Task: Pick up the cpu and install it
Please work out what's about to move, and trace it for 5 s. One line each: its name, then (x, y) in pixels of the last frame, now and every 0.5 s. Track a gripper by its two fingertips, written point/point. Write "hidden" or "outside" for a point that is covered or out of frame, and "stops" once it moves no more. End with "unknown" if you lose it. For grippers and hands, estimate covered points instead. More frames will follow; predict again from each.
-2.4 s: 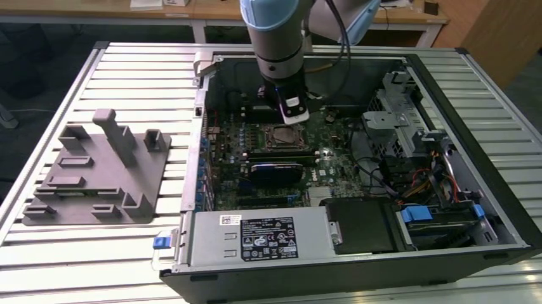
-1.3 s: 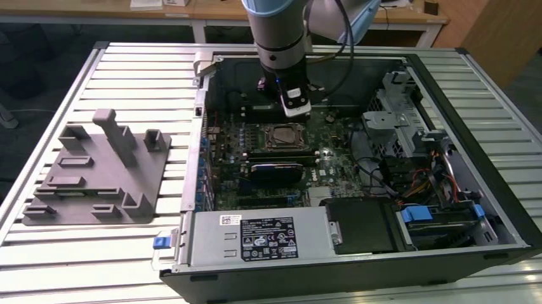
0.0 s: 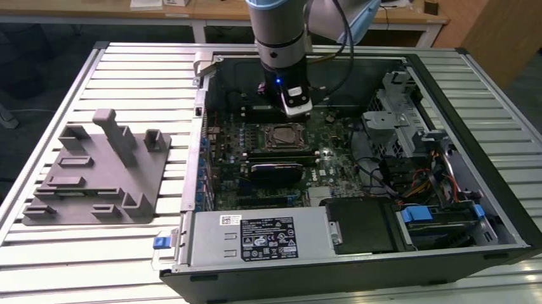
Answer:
gripper: (292, 118)/(292, 118) (293, 124)/(292, 124) (292, 128)/(291, 128) (288, 131)/(288, 131) (285, 131)/(284, 131) (285, 132)/(284, 132) (285, 130)/(284, 130) stops

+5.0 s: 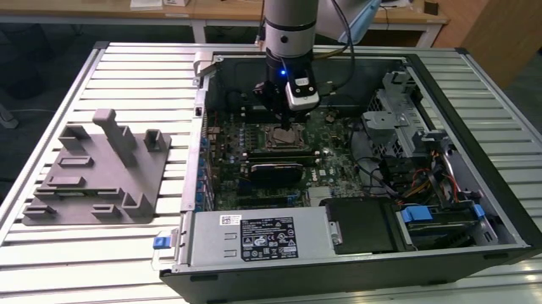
gripper: (285, 127)/(285, 127) (285, 127)/(285, 127) (285, 127)/(285, 127) (286, 128)/(285, 128) (286, 129)/(285, 129) (286, 129)/(285, 129) (286, 131)/(286, 131) (286, 133)/(286, 133) (286, 134)/(286, 134) stops

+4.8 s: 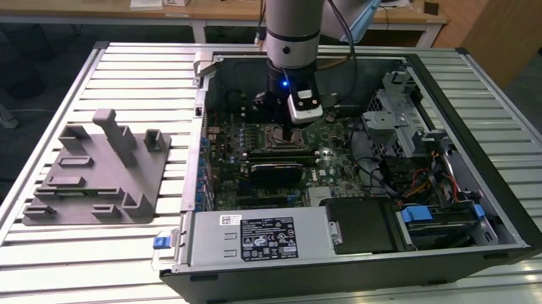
gripper: (287, 137)/(287, 137) (287, 140)/(287, 140) (287, 142)/(287, 142) (287, 142)/(286, 142) (286, 143)/(286, 143) (283, 143)/(283, 143) (280, 144)/(279, 144) (277, 145)/(276, 145) (275, 145)/(274, 145) stops

